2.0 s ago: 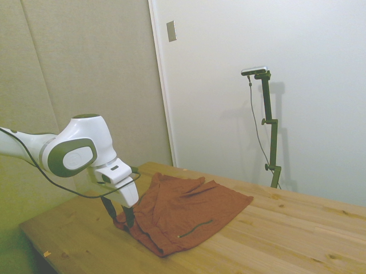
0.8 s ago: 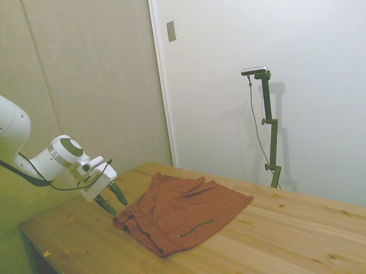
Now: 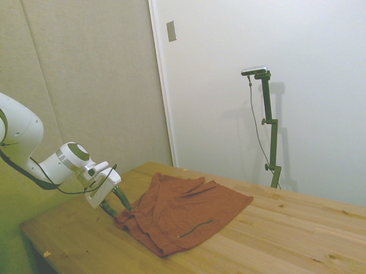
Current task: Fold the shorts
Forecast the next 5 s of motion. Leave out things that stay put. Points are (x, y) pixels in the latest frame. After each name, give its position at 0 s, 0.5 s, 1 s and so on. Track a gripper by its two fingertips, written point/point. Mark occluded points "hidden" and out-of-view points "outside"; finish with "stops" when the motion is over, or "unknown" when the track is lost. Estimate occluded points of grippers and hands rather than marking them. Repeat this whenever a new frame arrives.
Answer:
gripper: (129, 208)/(119, 218) (130, 210)/(120, 220) (126, 215)/(122, 220) (114, 219)/(114, 219) (113, 204)/(113, 204) (127, 197)/(127, 197) (147, 209)/(147, 209) (161, 219)/(161, 219) (171, 237)/(169, 235) (162, 221)/(153, 215) (142, 199)/(128, 203)

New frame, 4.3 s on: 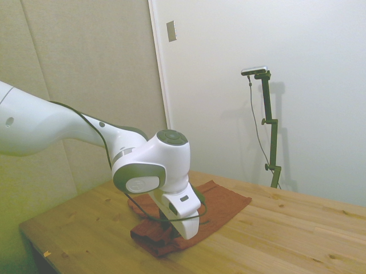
rust-red shorts: (184, 216) (184, 216) (184, 216) (184, 216) (185, 216) (185, 215) (186, 215) (187, 215) (188, 214) (191, 217) (194, 219)
gripper: (172, 236)/(166, 229) (141, 206)/(129, 205) (135, 199)/(122, 208) (139, 195)/(126, 204) (154, 196)/(142, 205) (152, 195)/(142, 202) (150, 198)/(144, 202) (149, 197)/(148, 197) (168, 175)/(168, 175) (207, 184)/(207, 184) (232, 191)/(232, 191)

